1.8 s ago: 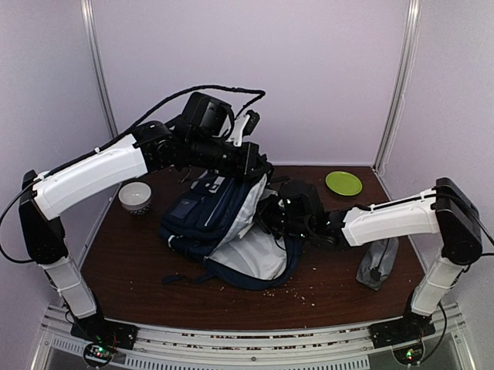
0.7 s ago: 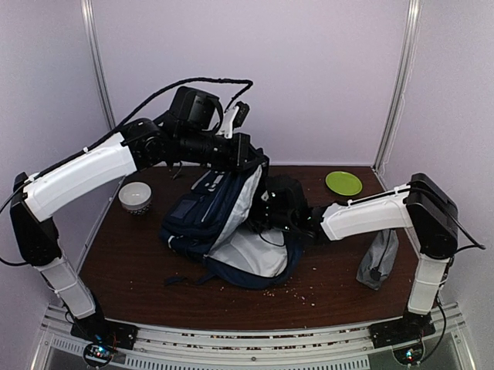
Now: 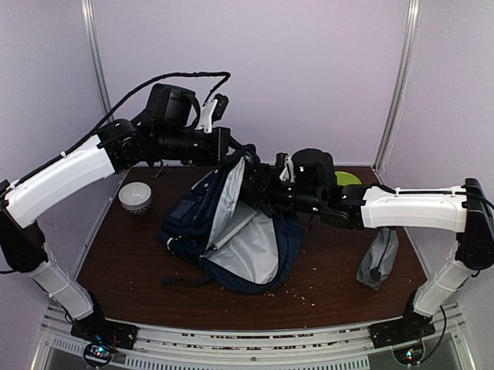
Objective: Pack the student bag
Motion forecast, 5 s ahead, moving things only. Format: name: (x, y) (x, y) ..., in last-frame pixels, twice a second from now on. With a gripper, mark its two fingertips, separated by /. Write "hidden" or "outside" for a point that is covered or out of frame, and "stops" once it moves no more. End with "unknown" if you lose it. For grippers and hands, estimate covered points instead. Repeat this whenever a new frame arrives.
navy blue backpack: (231, 227) (224, 226) (195, 241) (189, 247) (190, 249) (190, 248) (188, 239) (189, 241) (192, 251) stops
pale grey notebook: (226, 220) (219, 220) (185, 232) (179, 236) (180, 236) (180, 236) (178, 233) (179, 235) stops
robot's left gripper: (244, 151)/(244, 151) (206, 151)/(206, 151) (152, 172)/(152, 172) (154, 183)/(154, 183) (156, 188)/(156, 188) (157, 190)/(157, 190) (161, 180)/(161, 180) (155, 175)/(155, 175) (157, 189)/(176, 193) (164, 201)/(186, 205) (158, 201)/(186, 208)
robot's right gripper: (236, 178)/(249, 197) (294, 162)/(307, 176) (294, 233)/(311, 239) (279, 235)/(295, 242) (276, 252)/(285, 259) (285, 258)/(285, 258) (308, 257)/(313, 260) (284, 217)/(300, 223) (266, 217)/(282, 221) (272, 232)/(282, 234) (278, 246)/(285, 248)

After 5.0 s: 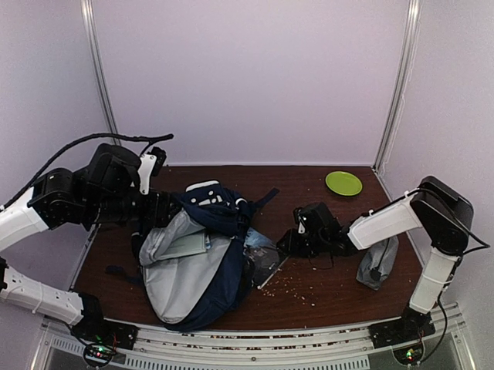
navy blue backpack: (194, 254) (194, 256) (194, 256) (192, 254) (189, 252) (186, 249) stops
Wuthering Heights book: (258, 254) (257, 255) (257, 255) (258, 255) (259, 255) (260, 255) (264, 255) (285, 253) (293, 252) stops
robot's left gripper: (158, 201)/(186, 208) (230, 209)/(265, 222) (274, 263)/(301, 268) (263, 284)/(287, 276) (257, 288)/(278, 275) (231, 285)/(254, 272) (239, 278)/(260, 270) (260, 269)/(276, 268) (261, 262)/(287, 265) (263, 247)/(285, 248) (270, 251)/(275, 250)
robot's right gripper: (278, 246)/(285, 248) (278, 248)/(288, 251) (280, 249)/(288, 252) (285, 249)/(297, 253) (283, 244)/(297, 248) (272, 240)/(287, 244) (277, 248)/(285, 250) (302, 263)/(310, 265) (309, 252)/(326, 257) (307, 249)/(324, 256) (302, 248)/(316, 256)

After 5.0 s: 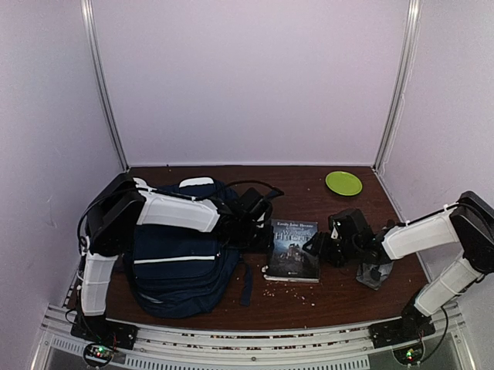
Wuthering Heights book: (293, 251) (293, 251) (292, 251) (291, 245) (293, 242) (296, 243) (299, 246) (308, 238) (316, 229) (299, 254) (289, 260)
robot's left gripper: (270, 249)/(274, 249) (272, 247)/(272, 247) (271, 246)/(271, 246) (270, 246)/(270, 246) (281, 261)/(281, 261) (281, 261)/(281, 261) (282, 259)/(282, 259) (274, 230)/(284, 230) (244, 165)/(264, 181) (249, 184)/(245, 218) (247, 202)/(241, 234)
robot's right gripper: (302, 248)/(316, 256) (303, 253)/(314, 261) (304, 248)/(314, 257) (304, 238)/(311, 248) (294, 229)/(301, 239) (295, 231)/(303, 238) (301, 240)/(306, 242) (316, 236)/(321, 238) (334, 228)/(337, 226) (321, 267)/(321, 260) (314, 268)/(314, 259)

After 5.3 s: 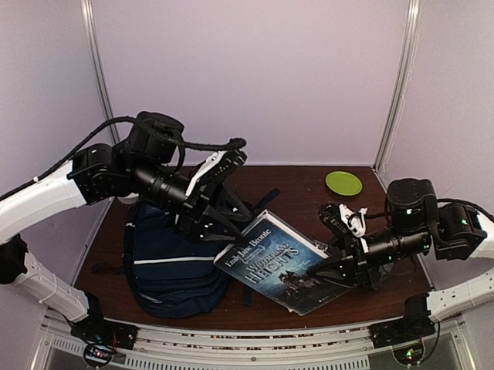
navy blue backpack: (184, 247) (184, 247) (184, 247) (184, 247) (184, 247) (184, 247) (184, 247) (185, 247) (185, 247) (188, 247) (195, 246)
Wuthering Heights book: (285, 262) (278, 260) (277, 264) (269, 237) (273, 213) (282, 214) (280, 218) (293, 223) (308, 228) (323, 229) (335, 222)
robot's left gripper: (252, 215)/(242, 247) (256, 228)/(247, 255) (255, 241)/(252, 249) (234, 223)/(231, 231) (231, 198)/(228, 203) (238, 198)/(233, 202) (238, 199)/(234, 203) (193, 184)/(205, 197) (186, 256)/(212, 278) (191, 274)/(214, 296) (219, 271)/(219, 271)
robot's right gripper: (308, 272)/(308, 264) (303, 271)/(303, 262) (303, 269)/(304, 260) (329, 237)/(333, 211) (335, 239)/(333, 220) (332, 237)/(325, 224) (320, 234)/(319, 231) (324, 234)/(326, 231) (331, 235)/(335, 233) (336, 239)/(340, 236) (348, 232)/(351, 230)

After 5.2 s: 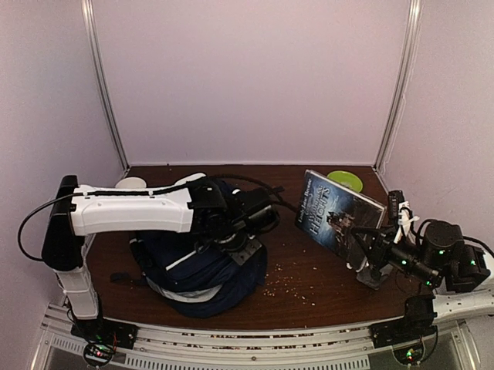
navy blue backpack: (198, 246) (214, 241) (215, 240) (215, 240) (215, 240) (215, 240) (215, 238) (214, 233) stops
Wuthering Heights book: (339, 220) (351, 214) (351, 214) (351, 214) (351, 215) (351, 215) (350, 215) (339, 219) (306, 222) (277, 230) (249, 236)
robot's left gripper: (243, 248)/(243, 248) (272, 212)/(283, 221) (268, 236)/(282, 251) (276, 254)/(289, 269) (272, 255)/(284, 267) (275, 264)/(278, 267) (266, 232)/(266, 232) (220, 181)/(220, 181) (211, 171)/(211, 171) (217, 170)/(217, 170) (219, 175)/(219, 175)
robot's right gripper: (355, 229)/(359, 227) (364, 225)/(369, 224) (363, 225)/(368, 224) (363, 225)/(368, 224) (363, 226)/(367, 225) (363, 226)/(367, 225) (363, 226)/(367, 225) (355, 228)/(359, 228) (323, 230)/(327, 230) (290, 230)/(294, 231) (263, 235)/(267, 237)

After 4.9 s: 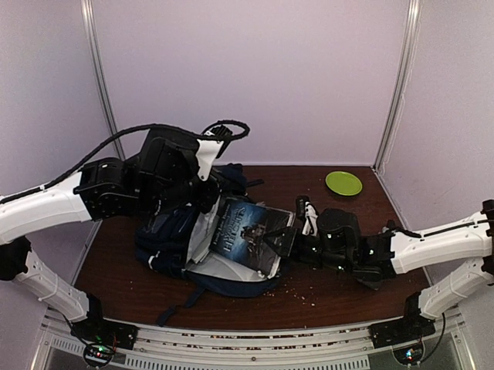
navy blue backpack: (212, 234) (205, 233) (203, 234) (215, 239) (218, 241) stops
pale grey notebook: (202, 234) (193, 232) (190, 230) hidden hidden hidden hidden hidden hidden hidden hidden
Wuthering Heights book: (252, 237) (236, 230) (235, 228) (240, 228) (229, 229) (225, 230) (225, 234) (229, 236) (229, 237) hidden hidden
robot's left gripper: (220, 174)/(220, 174) (210, 176)/(210, 176) (212, 180)/(212, 180) (239, 186)/(239, 186) (248, 189)/(248, 189) (251, 191)/(251, 191) (253, 192)/(253, 192) (257, 192)/(257, 192) (259, 193)/(259, 193) (262, 196)/(262, 196) (265, 198)/(265, 198)
robot's right gripper: (266, 236)/(270, 238) (244, 229)/(247, 232) (255, 221)/(257, 225) (254, 225)/(257, 228) (236, 225)/(238, 229) (231, 223)/(242, 236) (246, 231)/(257, 242) (249, 231)/(261, 242) (250, 235)/(260, 244) (238, 234)/(245, 240) (222, 234)/(227, 237)

